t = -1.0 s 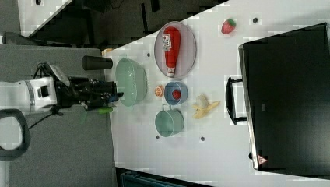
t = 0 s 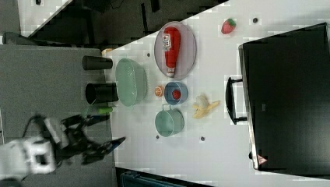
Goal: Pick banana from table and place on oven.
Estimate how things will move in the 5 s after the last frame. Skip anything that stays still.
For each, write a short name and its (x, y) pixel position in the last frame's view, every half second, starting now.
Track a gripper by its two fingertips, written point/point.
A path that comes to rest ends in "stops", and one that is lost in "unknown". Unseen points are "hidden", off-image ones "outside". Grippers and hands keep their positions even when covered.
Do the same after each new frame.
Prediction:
peeled toy banana: (205, 107) (205, 107) (205, 107) (205, 107) (206, 107) (202, 103) (193, 98) (182, 95) (171, 93) (190, 95) (259, 107)
black robot gripper: (110, 117)/(125, 138) (137, 113)/(152, 132) (165, 108)/(178, 126) (192, 104)/(204, 120) (199, 107)/(208, 117) (198, 107)/(204, 112) (190, 103)/(194, 107) (177, 99)/(183, 105) (164, 95)/(172, 103) (181, 98)/(190, 107) (251, 111)/(258, 120)

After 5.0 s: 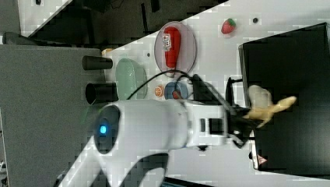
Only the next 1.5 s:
peeled toy banana: (265, 107) (277, 111) (287, 114) (287, 115)
black robot gripper: (256, 112)/(263, 121) (265, 112)/(273, 122) (266, 111)/(276, 122) (187, 98)/(208, 114)

